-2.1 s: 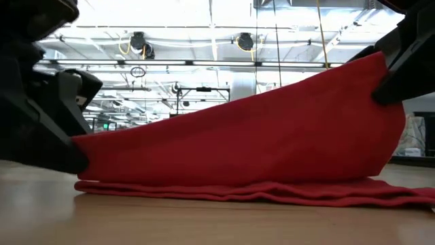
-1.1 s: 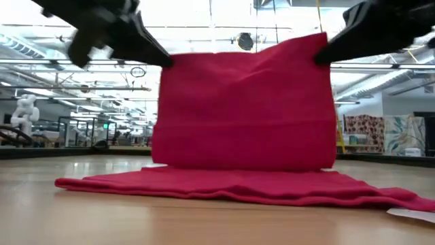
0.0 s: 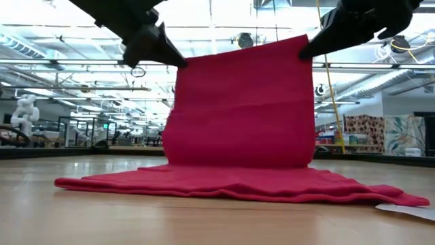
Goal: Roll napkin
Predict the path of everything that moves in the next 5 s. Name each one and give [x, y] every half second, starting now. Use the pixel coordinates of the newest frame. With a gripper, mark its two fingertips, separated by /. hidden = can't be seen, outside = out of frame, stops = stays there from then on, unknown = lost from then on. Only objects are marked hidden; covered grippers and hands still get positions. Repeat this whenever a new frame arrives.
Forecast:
robot's left gripper: [186, 62]/[186, 63] [189, 68]/[189, 68] [197, 77]/[197, 77] [186, 78]/[186, 78] [176, 73]/[176, 73] [156, 81]/[155, 81] [150, 73]/[149, 73] [144, 72]/[143, 72] [138, 87]/[137, 87] [143, 89]/[142, 89] [144, 90]/[143, 90]
robot's right gripper: [299, 56]/[299, 56] [291, 62]/[291, 62] [287, 73]/[287, 73] [295, 60]/[295, 60] [304, 72]/[304, 73] [307, 86]/[307, 86] [320, 84]/[319, 84] [328, 82]/[327, 83] [330, 78]/[329, 79] [330, 79]/[329, 79] [333, 76]/[332, 77]

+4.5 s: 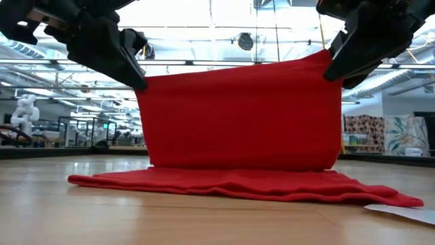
red cloth napkin: [245, 138] [245, 138] [245, 138] [245, 136] [245, 135] [245, 134] [243, 136] [241, 137] [241, 135] [241, 135] [211, 161]
robot's left gripper: [143, 89]/[142, 89] [144, 90]/[143, 90] [142, 92]/[141, 92] [143, 92]/[142, 92] [141, 86]/[140, 86] [136, 87]/[135, 87] [135, 90]/[134, 90] [130, 90]/[129, 89] [126, 89]/[125, 89] [126, 90]/[125, 89] [116, 96]/[115, 96]
robot's right gripper: [330, 79]/[329, 79] [333, 76]/[332, 77] [333, 76]/[332, 76] [331, 65]/[331, 66] [331, 65]/[331, 66] [334, 63]/[334, 63] [339, 85]/[338, 86] [339, 83]/[338, 84] [348, 81]/[347, 82] [348, 81]/[348, 81] [369, 76]/[365, 80]

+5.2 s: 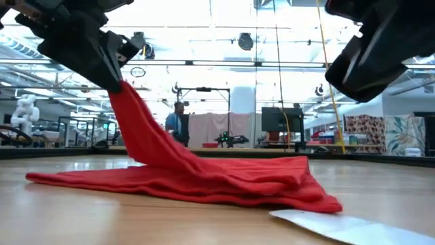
red cloth napkin: [198, 171] [203, 178] [203, 178] [203, 178] [203, 178] [210, 178] [219, 178] [221, 179] stops
robot's left gripper: [121, 92]/[118, 91] [117, 90]/[92, 82] [58, 118]/[23, 111] [62, 158]/[27, 168] [70, 164]/[39, 177] [68, 162]/[66, 163] [71, 112]/[70, 112] stops
robot's right gripper: [370, 68]/[355, 83] [363, 63]/[340, 87] [341, 22]/[310, 58] [298, 165]/[265, 165] [271, 182]/[259, 177] [266, 173]/[265, 173] [309, 149]/[309, 149] [414, 152]/[376, 151] [393, 188]/[334, 170] [359, 220]/[323, 199] [344, 197]/[340, 195]

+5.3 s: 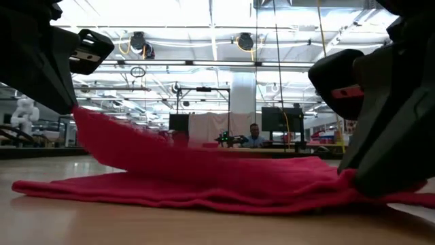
red cloth napkin: [221, 177] [228, 182] [228, 182] [232, 182] [232, 181] [230, 180] [228, 181] [228, 181] [229, 181] [233, 179] [233, 171]
robot's left gripper: [72, 111]/[71, 111] [66, 121]/[65, 121] [52, 166]/[25, 177] [64, 174]/[47, 183] [73, 143]/[72, 144] [84, 122]/[83, 122] [87, 117]/[87, 118] [96, 118]/[96, 119] [94, 119]/[94, 119] [98, 107]/[98, 107] [101, 75]/[100, 75]
robot's right gripper: [355, 184]/[351, 182] [357, 189]/[353, 188] [350, 188]/[347, 187] [342, 190]/[339, 189] [339, 189]/[337, 188] [338, 178]/[316, 174] [365, 172]/[345, 170] [382, 203]/[338, 189] [360, 198]/[341, 191] [351, 157]/[347, 157] [370, 159]/[367, 159]

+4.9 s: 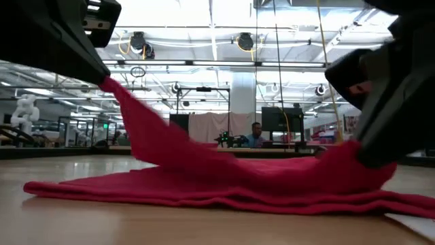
red cloth napkin: [231, 176] [241, 152] [247, 137] [251, 131] [274, 154] [289, 169] [289, 168] [284, 164] [279, 163] stops
robot's left gripper: [103, 78]/[103, 78] [105, 53]/[104, 53] outside outside outside [142, 54]/[137, 52] [217, 95]/[201, 97] [274, 65]/[291, 57] [254, 76]/[282, 65] [231, 80]/[250, 65] [208, 112]/[212, 117]
robot's right gripper: [359, 157]/[356, 157] [382, 92]/[381, 92] [358, 28]/[358, 29] [361, 10]/[361, 11] [394, 41]/[393, 41] [392, 28]/[390, 29] [366, 32]/[365, 33] [323, 39]/[323, 39] [297, 44]/[297, 45] [291, 50]/[291, 50] [289, 51]/[289, 52]

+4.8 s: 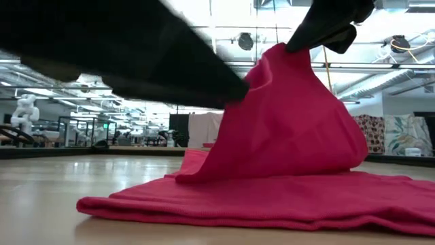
red cloth napkin: [279, 163] [278, 163] [277, 162] [277, 162] [277, 162] [278, 163] [266, 157] [251, 149] [244, 146] stops
robot's left gripper: [229, 103]/[239, 93] [218, 98]/[227, 94] [220, 102]/[234, 96] [225, 118]/[248, 127] [235, 101]/[250, 106] [248, 109]/[260, 114] outside [147, 10]/[147, 10] [142, 20]/[142, 20] [137, 23]/[137, 23] [130, 27]/[129, 27]
robot's right gripper: [289, 51]/[289, 52] [288, 51]/[288, 51] [283, 43]/[283, 44] [283, 43]/[283, 44] [284, 44]/[284, 45] [284, 44]/[284, 44] [290, 37]/[290, 37] [320, 5]/[319, 6] outside/[331, 0] outside/[330, 1] [347, 6]/[345, 10]

